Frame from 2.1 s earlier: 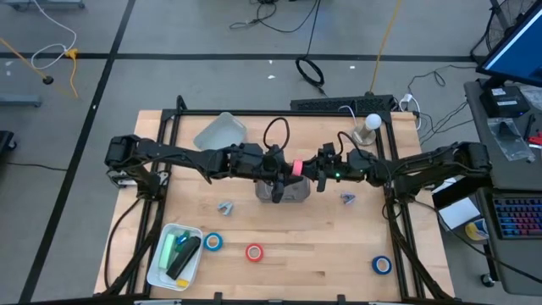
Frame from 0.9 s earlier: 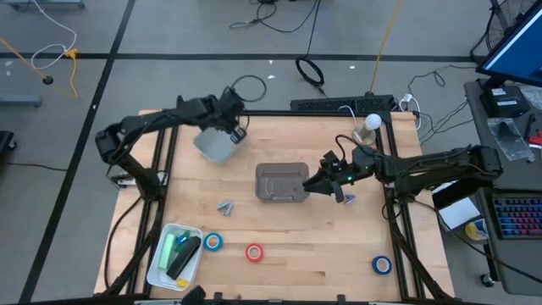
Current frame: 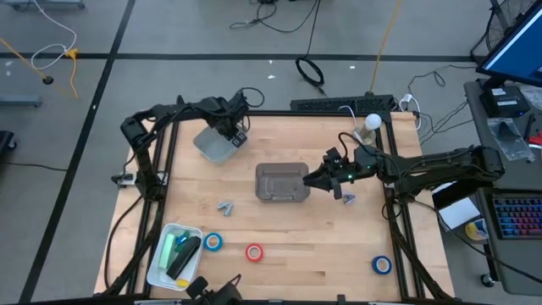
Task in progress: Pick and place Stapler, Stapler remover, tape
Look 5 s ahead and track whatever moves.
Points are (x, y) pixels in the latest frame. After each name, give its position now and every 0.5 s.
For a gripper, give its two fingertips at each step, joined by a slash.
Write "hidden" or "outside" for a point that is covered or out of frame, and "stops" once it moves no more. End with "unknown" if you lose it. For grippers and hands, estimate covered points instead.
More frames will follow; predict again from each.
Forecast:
robot's left gripper: (229, 133)/(231, 135) (230, 133)/(232, 135) (230, 133)/(233, 136) (227, 130)/(234, 137) (232, 122)/(239, 128) (242, 127)/(248, 137) stops
robot's right gripper: (304, 182)/(303, 179) (304, 182)/(303, 179) (304, 182)/(303, 179) (304, 182)/(303, 179) (316, 208)/(315, 206) (358, 251)/(361, 250) (378, 272)/(383, 272) (375, 270)/(380, 270) (376, 263)/(382, 263) stops

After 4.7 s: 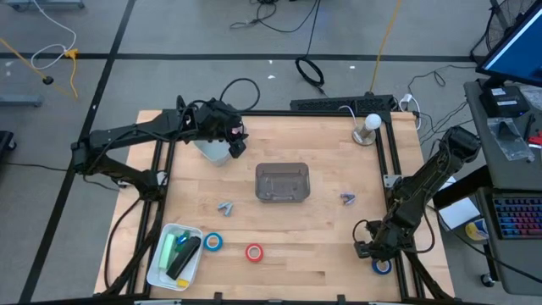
dark blue tape roll: (382, 265) (382, 265) (382, 265) (382, 265) (383, 266) (378, 265) (362, 264) (354, 253) (337, 247) stops
robot's left gripper: (243, 124)/(249, 134) (243, 124)/(249, 134) (242, 124)/(249, 134) (242, 123)/(249, 133) (242, 123)/(249, 133) (242, 123)/(248, 133) (242, 123)/(248, 133) (243, 124)/(249, 134) (249, 137)/(253, 148) stops
robot's right gripper: (375, 264)/(381, 264) (374, 265)/(380, 264) (376, 267)/(381, 266) (373, 266)/(379, 266) (375, 267)/(381, 266) (372, 263)/(376, 262) (358, 260)/(358, 260) (349, 254)/(349, 254) (335, 239)/(335, 239) (336, 245)/(339, 244) (340, 254)/(340, 248)

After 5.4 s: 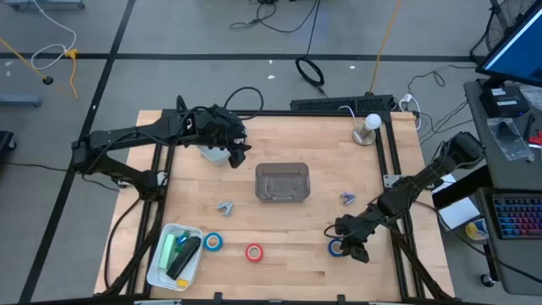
dark blue tape roll: (337, 247) (335, 249) (331, 249) (329, 247) (329, 248) (329, 250) (330, 250) (325, 243) (322, 240) (314, 223) (308, 198)
robot's left gripper: (247, 136)/(252, 146) (247, 136)/(252, 146) (246, 134)/(252, 144) (246, 134)/(252, 144) (246, 134)/(252, 144) (246, 133)/(252, 144) (246, 132)/(251, 142) (245, 132)/(251, 142) (245, 132)/(251, 142) (247, 134)/(252, 144) (266, 150)/(266, 161)
robot's right gripper: (341, 255)/(340, 249) (341, 259)/(339, 253) (336, 257)/(335, 252) (334, 262)/(332, 257) (335, 257)/(332, 252) (335, 257)/(332, 251) (337, 253)/(335, 249) (330, 242)/(329, 240) (328, 239)/(327, 237) (320, 235)/(320, 234) (303, 187)/(303, 186)

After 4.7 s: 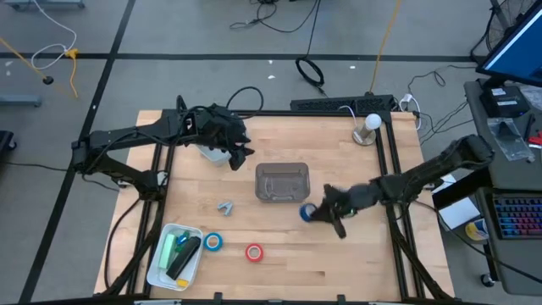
dark blue tape roll: (308, 213) (308, 188) (307, 163) (305, 153) (302, 154) (293, 149) hidden hidden hidden hidden (218, 138)
robot's left gripper: (251, 141)/(255, 151) (279, 150)/(278, 162) (302, 154)/(301, 163) (306, 156)/(305, 162) (304, 158)/(304, 159) (298, 155)/(299, 156) (245, 136)/(246, 137) (220, 135)/(222, 136) (220, 141)/(221, 142) (219, 141)/(222, 144) (214, 140)/(221, 144)
robot's right gripper: (310, 222)/(310, 221) (304, 172)/(304, 171) (307, 164)/(307, 162) (305, 160)/(305, 159) (304, 163)/(304, 159) (301, 172)/(301, 167) (300, 176)/(300, 169) (300, 171)/(300, 164) stops

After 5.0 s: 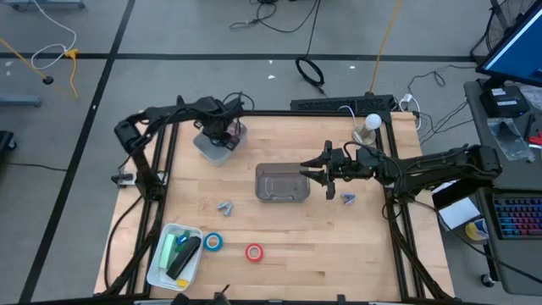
light blue tape roll: (213, 241) (213, 241) (213, 241) hidden hidden hidden (220, 242) (223, 216) (218, 152) (217, 140) (214, 141)
robot's left gripper: (214, 140)/(221, 144) (223, 146)/(229, 152) (227, 207)/(228, 216) (217, 228)/(216, 239) (216, 229)/(214, 239) (212, 230)/(210, 240) (220, 234)/(220, 236) (231, 205)/(231, 207) (208, 134)/(210, 135) (210, 130)/(211, 132) (207, 135)/(208, 137)

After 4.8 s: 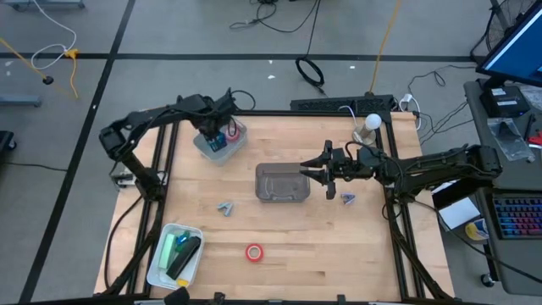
light blue tape roll: (217, 140) (211, 144) (207, 147) stops
red tape roll: (254, 252) (254, 252) (254, 252) (254, 252) (254, 252) (254, 252) (254, 252) (254, 252) (254, 252) (256, 251) (255, 236)
robot's left gripper: (210, 133)/(211, 135) (203, 139)/(204, 141) (203, 142)/(204, 145) (203, 141)/(204, 145) (200, 139)/(204, 147) (228, 159)/(231, 166) (244, 212)/(243, 222) (258, 244)/(257, 254) (259, 238)/(259, 248) (255, 241)/(255, 250) (253, 243)/(253, 244)

